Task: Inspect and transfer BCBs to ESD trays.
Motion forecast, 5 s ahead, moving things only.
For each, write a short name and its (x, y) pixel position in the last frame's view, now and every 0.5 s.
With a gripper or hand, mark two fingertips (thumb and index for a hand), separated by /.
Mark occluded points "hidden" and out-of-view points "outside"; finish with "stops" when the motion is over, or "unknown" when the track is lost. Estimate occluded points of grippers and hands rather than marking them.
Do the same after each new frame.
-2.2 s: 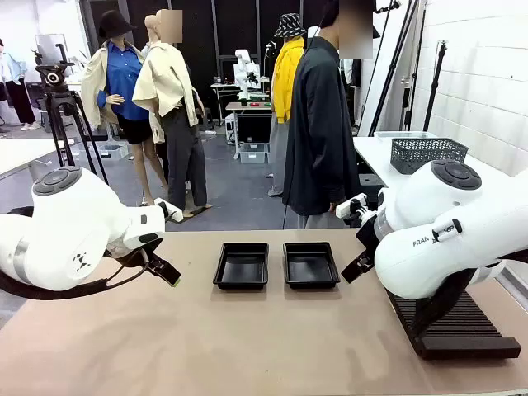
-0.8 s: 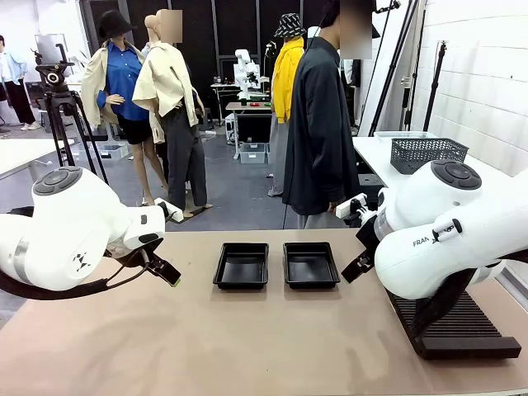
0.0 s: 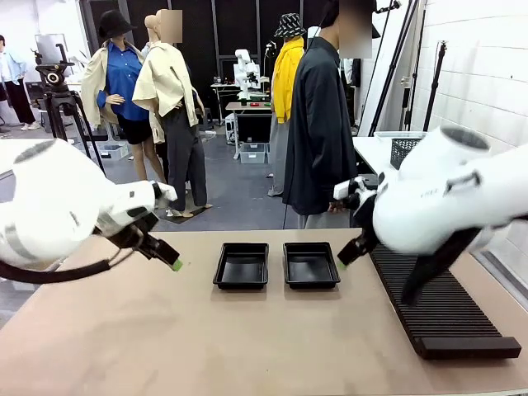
hand on the left: (340, 207)/(336, 212) (373, 169)/(371, 177) (426, 140)/(425, 148) (419, 154)/(426, 159) (419, 154)/(426, 159) (419, 151)/(425, 156) (417, 134)/(423, 139) (415, 117)/(420, 123) (414, 100)/(420, 106) (417, 94)/(424, 98) (420, 95)/(426, 98)
robot's left gripper: (178, 269)/(153, 257) (138, 220)/(120, 222) (97, 198)/(89, 219) (55, 194)/(56, 223) (43, 201)/(47, 230) stops
robot's right gripper: (367, 251)/(342, 266) (392, 218)/(370, 221) (436, 196)/(435, 178) (480, 208)/(497, 183) (485, 220)/(503, 194) stops

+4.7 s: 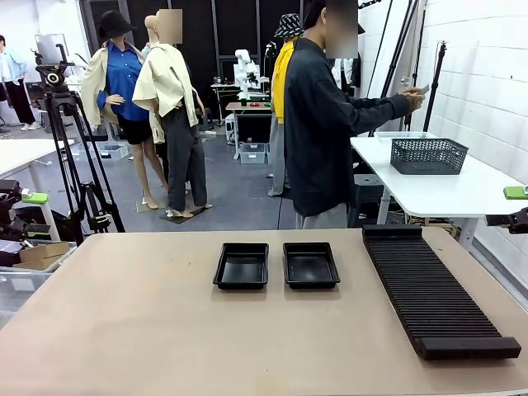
green circuit board: (420, 92) (421, 92) (421, 102) (419, 101) hidden (376, 201) (415, 256) (419, 265) stops
hand on the left: (418, 94)/(425, 97) (421, 95)/(427, 98) (420, 100)/(426, 104) (414, 102)/(422, 106) (361, 150)/(367, 159) (373, 191)/(380, 203) (418, 244)/(426, 251) (412, 249)/(420, 256) (366, 227)/(370, 235) (331, 219)/(332, 228) (349, 206)/(348, 217)
hand on the right: (415, 89)/(421, 91) (414, 90)/(420, 92) (412, 93)/(419, 96) (404, 99)/(411, 102) outside (365, 164)/(371, 168) (367, 166)/(371, 172) (368, 167)/(372, 173) (365, 170)/(370, 175) (367, 169)/(371, 174) (370, 163)/(374, 168)

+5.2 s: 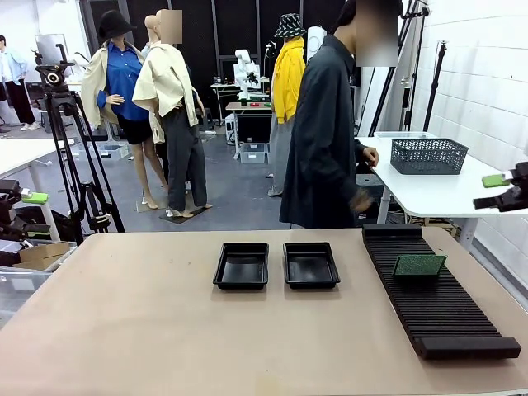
hand on the left: (369, 198)/(366, 209) (418, 143)/(419, 152) (429, 147)/(432, 153) outside outside (429, 115)/(432, 120) (430, 112)/(435, 116) (432, 114)/(437, 118) (432, 115)/(438, 120) (433, 116)/(439, 120) (428, 111)/(434, 114)
hand on the right: (371, 159)/(375, 165) outside outside outside outside outside (420, 108)/(427, 108) (419, 110)/(426, 111) stops
robot's right gripper: (474, 206)/(483, 184) (449, 203)/(444, 196) (433, 210)/(430, 220) (426, 221)/(434, 240) (425, 223)/(439, 244) (423, 227)/(436, 250) (420, 235)/(431, 259) (418, 240)/(428, 264) (418, 244)/(427, 267) (419, 253)/(423, 263) (420, 258)/(421, 261)

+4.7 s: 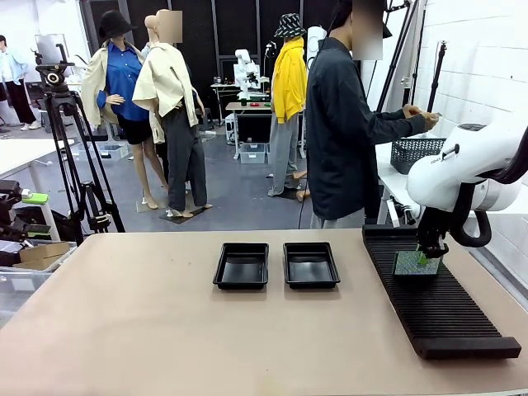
green circuit board: (417, 263) (418, 263) (419, 263) (423, 248) (435, 247) (474, 270) (512, 292) (526, 300) (526, 299) (518, 290) (491, 275)
green circuit board: (431, 116) (431, 116) (422, 116) (391, 178) (394, 230) (405, 244) (415, 257) (419, 262) stops
hand on the left: (432, 116)/(438, 119) (426, 108)/(431, 111) (422, 113)/(428, 116) (390, 168)/(396, 175) (394, 219)/(399, 229) (411, 216)/(421, 221) (429, 214)/(443, 213) (407, 197)/(413, 201) (348, 202)/(346, 212) (328, 212)/(325, 222) (363, 203)/(361, 211)
hand on the right: (415, 110)/(423, 112) (417, 106)/(424, 106) outside (379, 157)/(384, 161) (376, 160)/(381, 164) (379, 159)/(383, 163) (381, 157)/(385, 162) (380, 154)/(384, 158) (374, 150)/(378, 153) (373, 143)/(378, 147) (380, 134)/(384, 142)
robot's right gripper: (419, 255)/(422, 262) (422, 261)/(422, 262) (423, 260)/(423, 261) (425, 243)/(425, 244) (441, 245)/(441, 246) outside outside outside outside outside (503, 271)/(504, 272)

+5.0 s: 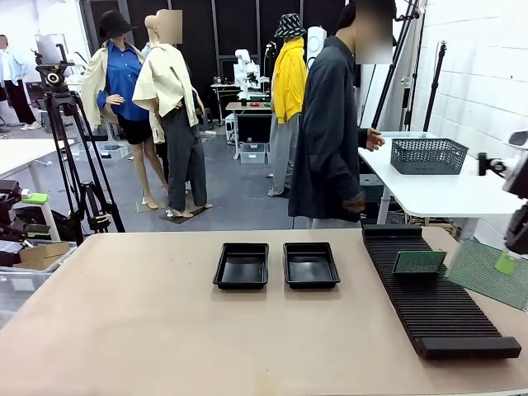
green circuit board: (491, 275) (444, 248) (394, 230) (355, 230) (316, 229) (286, 228) (264, 236) (251, 244) (242, 249) (237, 254) (235, 258)
hand on the left: (363, 203)/(361, 211) (415, 153)/(418, 158) outside outside outside outside outside outside outside outside outside
robot's right gripper: (503, 271)/(504, 272) (450, 241)/(450, 241) (394, 227)/(393, 227) (351, 228)/(350, 227) (318, 226)/(317, 225) (285, 224)/(285, 223) (266, 228)/(265, 227) (255, 241)/(255, 240) (245, 243)/(245, 243) (240, 251)/(239, 250) (240, 252)/(240, 251)

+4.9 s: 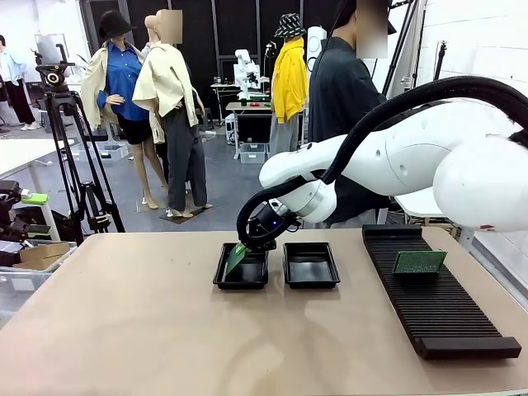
green circuit board: (235, 257) (236, 259) (239, 263) (243, 269) stops
robot's right gripper: (240, 252)/(240, 251) (240, 251)/(239, 251) (243, 255)/(234, 249) (254, 249)/(230, 235) (264, 251)/(233, 239) (265, 250)/(234, 238) (265, 250)/(234, 238) (265, 250)/(234, 238) (267, 244)/(236, 232) (311, 206)/(279, 189) (372, 196)/(349, 167)

